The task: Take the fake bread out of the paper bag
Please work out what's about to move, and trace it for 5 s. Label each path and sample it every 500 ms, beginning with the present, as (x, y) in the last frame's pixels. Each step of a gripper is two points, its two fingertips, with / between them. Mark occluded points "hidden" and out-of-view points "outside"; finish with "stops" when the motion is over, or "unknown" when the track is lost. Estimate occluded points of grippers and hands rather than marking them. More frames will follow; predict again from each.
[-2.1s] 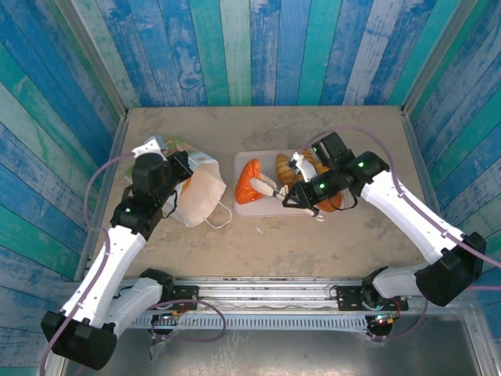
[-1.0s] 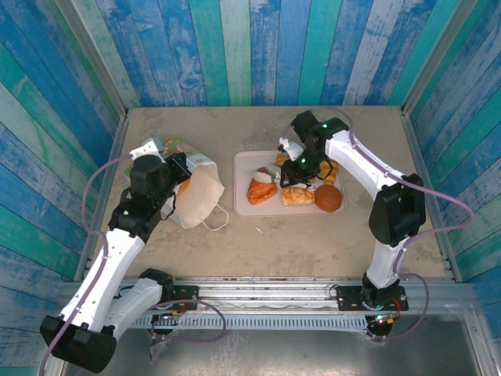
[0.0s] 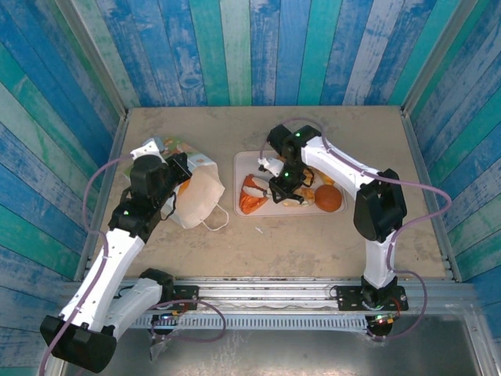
metal tongs with white tips: (274, 193) (279, 195) (279, 201) (272, 204) (274, 200) (253, 199) (232, 199) (211, 198) (204, 195) (201, 193) (195, 190)
robot's right gripper: (276, 202)/(282, 196) (279, 204)/(286, 200) (276, 208)/(286, 208) (267, 212)/(276, 214) (269, 206)/(279, 207) (267, 187)/(276, 186) (229, 220)/(237, 217) (207, 205)/(216, 206) (202, 200)/(212, 202) (201, 199)/(211, 200) (193, 195)/(204, 197)

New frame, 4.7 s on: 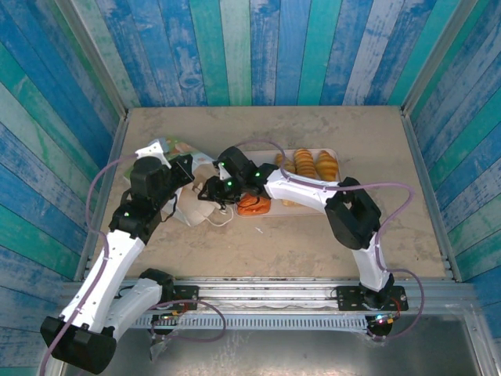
metal tongs with white tips: (200, 192) (192, 189) (190, 190) (191, 192) (190, 193) (190, 194) (202, 192) (211, 194) (211, 196) (206, 197) (201, 197)
robot's right gripper: (200, 198)/(211, 200) (190, 196)/(201, 198) (189, 198)/(201, 200) (189, 203)/(201, 202) (185, 205)/(197, 205) (188, 206)/(196, 205) (198, 200)/(207, 198) (212, 204)/(220, 200) (211, 204)/(222, 200) (204, 208)/(216, 207) (197, 205)/(204, 205)

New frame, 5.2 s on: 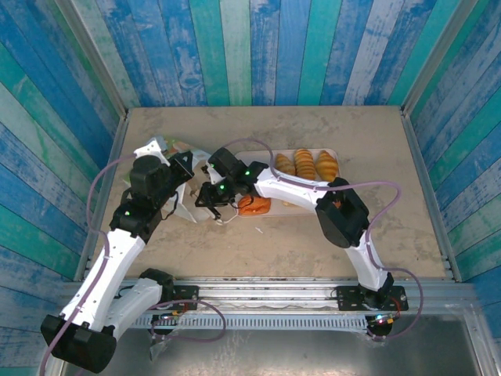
golden oval bread: hidden (186, 191) (184, 190) (184, 186) (184, 187) (185, 188) (189, 191) (193, 195) (199, 200) (227, 187) (253, 169)
metal tongs with white tips: (200, 197) (211, 197) (204, 197) (200, 197) (201, 199) (201, 200) (210, 202) (222, 204) (233, 208) (263, 202) (286, 188)
robot's right gripper: (197, 204)/(204, 204) (208, 203)/(213, 201) (201, 207)/(211, 203) (198, 209)/(209, 204) (196, 209)/(207, 204) (200, 212)/(207, 209) (212, 209)/(219, 205) (221, 212)/(227, 208) (234, 216)/(239, 211) (260, 211)/(265, 207) (286, 195)/(291, 192)

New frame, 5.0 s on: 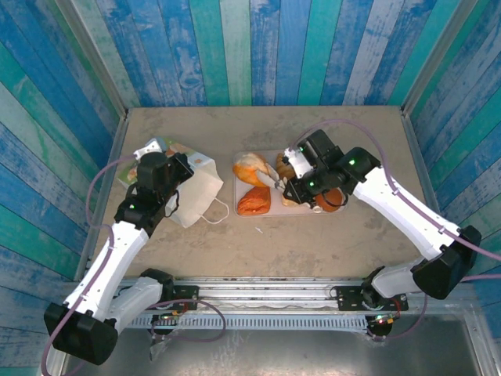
metal tongs with white tips: (286, 188) (285, 179) (285, 174) (285, 171) (285, 167) (286, 162) (287, 156) (299, 153) (356, 156) (374, 163) (366, 175)
robot's right gripper: (285, 195)/(291, 192) (287, 187)/(292, 185) (282, 183)/(288, 180) (285, 182)/(293, 177) (285, 178)/(293, 173) (271, 169)/(280, 165) (275, 179)/(284, 175) (297, 153)/(307, 149) (361, 150)/(373, 151) (365, 174)/(375, 176) (357, 182)/(368, 185)

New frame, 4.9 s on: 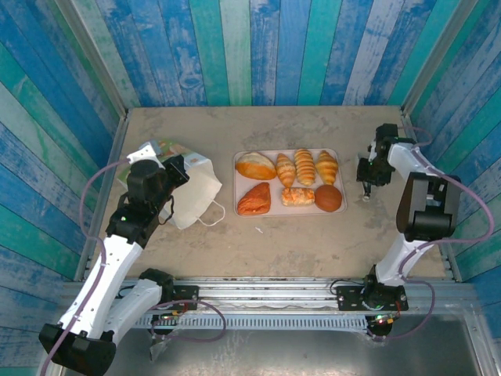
floral paper bag: (173, 181) (173, 182) (173, 182) (174, 180) (178, 185) (178, 186) (178, 185) (177, 174) (182, 158) (189, 147) (194, 137)
metal tongs with white tips: (366, 174) (365, 180) (368, 184) stops
robot's left gripper: (181, 157)/(181, 157) (182, 157)/(182, 157) (182, 157)/(182, 157) (182, 156)/(182, 156) (182, 151)/(182, 151) (183, 150)/(183, 150) (183, 150)/(183, 150) (178, 136)/(178, 136) (177, 110)/(177, 110) (173, 94)/(173, 94) (180, 78)/(180, 78)
robot's right gripper: (358, 180)/(369, 182) (357, 188)/(372, 191) (362, 173)/(384, 178) (345, 154)/(364, 159) (243, 193)/(256, 194) (219, 212)/(231, 214) (222, 208)/(222, 208) (223, 175)/(223, 175) (223, 146)/(223, 146) (223, 129)/(223, 129) (226, 120)/(226, 120)

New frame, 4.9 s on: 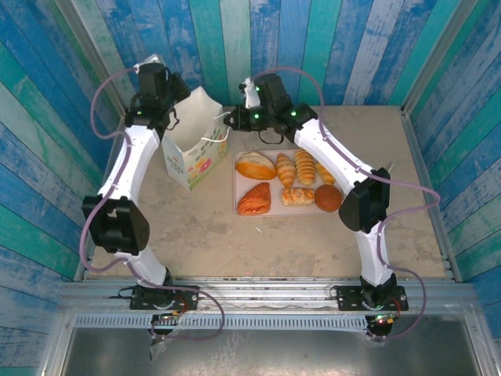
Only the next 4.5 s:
robot's left gripper: (178, 81)/(178, 81) (173, 83)/(188, 75) (156, 80)/(182, 68) (129, 97)/(157, 83) (139, 168)/(165, 156) (146, 187)/(172, 178) (153, 176)/(179, 170) (155, 171)/(181, 167) (150, 172)/(176, 166) (150, 172)/(176, 166)
robot's right gripper: (225, 121)/(225, 121) (219, 114)/(229, 115) (218, 112)/(237, 110) (282, 120)/(313, 109) (370, 161)/(403, 165) (352, 176)/(381, 177) (341, 170)/(369, 168) (339, 171)/(366, 168) (342, 169)/(370, 168) (343, 168)/(370, 168)

